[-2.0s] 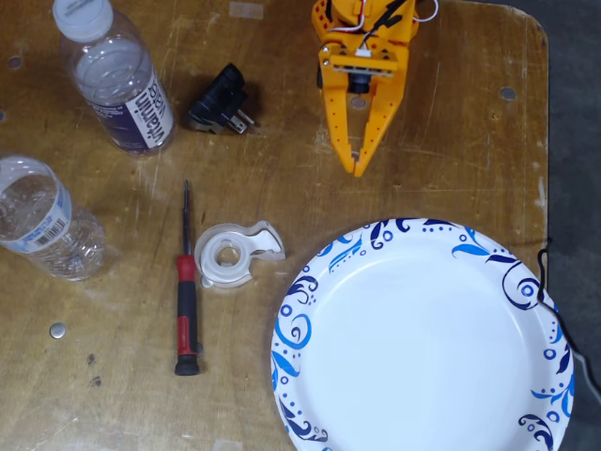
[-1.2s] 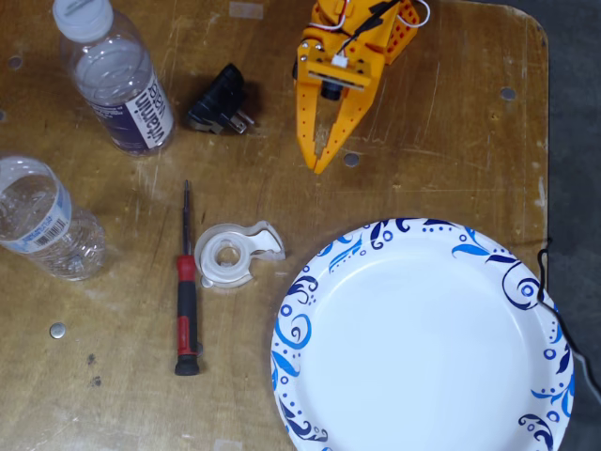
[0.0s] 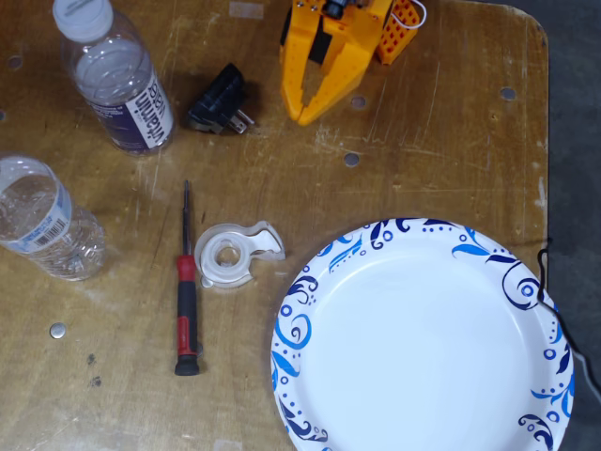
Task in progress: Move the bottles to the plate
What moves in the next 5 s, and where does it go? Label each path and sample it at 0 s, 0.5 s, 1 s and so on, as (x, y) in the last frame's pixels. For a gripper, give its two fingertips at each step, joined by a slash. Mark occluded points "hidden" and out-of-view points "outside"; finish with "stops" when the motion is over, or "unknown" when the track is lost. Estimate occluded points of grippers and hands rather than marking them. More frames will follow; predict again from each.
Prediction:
vitaminwater bottle with purple label: (116, 80) (116, 80) (116, 80) (116, 80) (116, 80) (116, 80) (113, 82) (107, 76) (112, 84) (324, 124) (453, 281)
gripper: (291, 133)/(290, 133) (288, 131)/(288, 131) (185, 13)/(172, 8) (149, 10)/outside (84, 28)/outside (57, 44)/(40, 5) (45, 48)/(38, 30) (36, 30)/(33, 15) (32, 16)/(20, 5) (330, 110)/(286, 114) (552, 316)/(498, 328)

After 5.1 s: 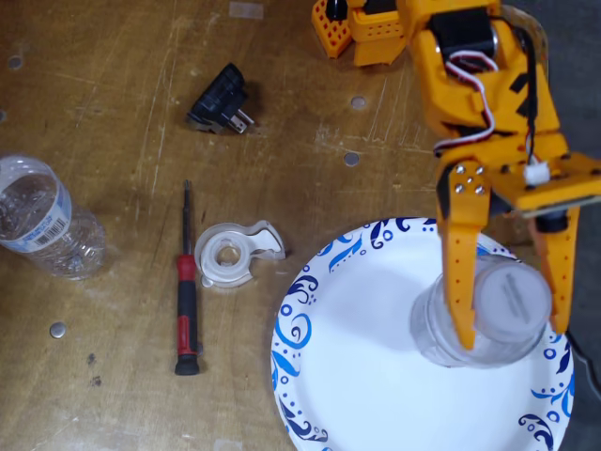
vitaminwater bottle with purple label: (479, 313) (498, 326) (491, 327) (484, 325) (489, 325) (494, 324) stops
gripper: (558, 345)/(505, 356) (591, 360)/(540, 372) (555, 351)/(510, 362) (556, 341)/(512, 354) (556, 340)/(511, 353) (578, 332)/(519, 352) (546, 276)/(480, 301) (213, 180)/(165, 179) (116, 146)/(79, 133) (9, 146)/outside outside

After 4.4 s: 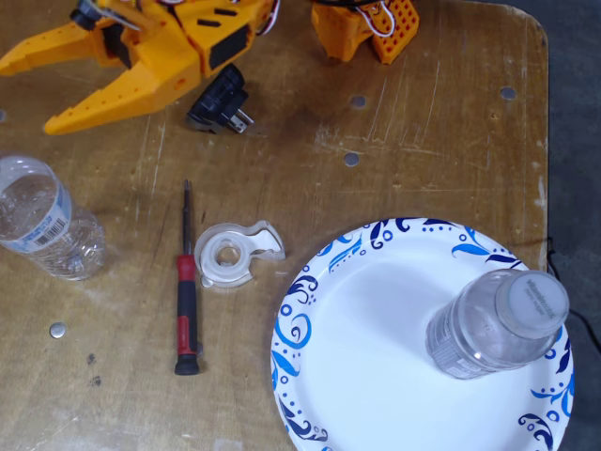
gripper: (27, 133)/(5, 114) outside outside outside outside outside outside outside outside outside outside

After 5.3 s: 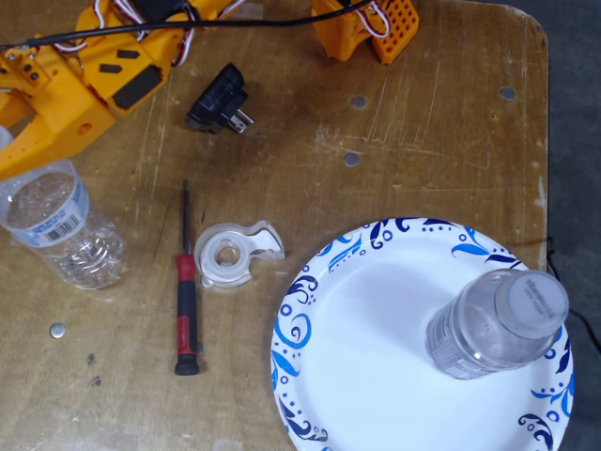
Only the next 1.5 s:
clear water bottle with blue label: (57, 211) (71, 216) (154, 255) (283, 299)
gripper: outside outside (76, 210)/(62, 206) (218, 270)/(197, 269)

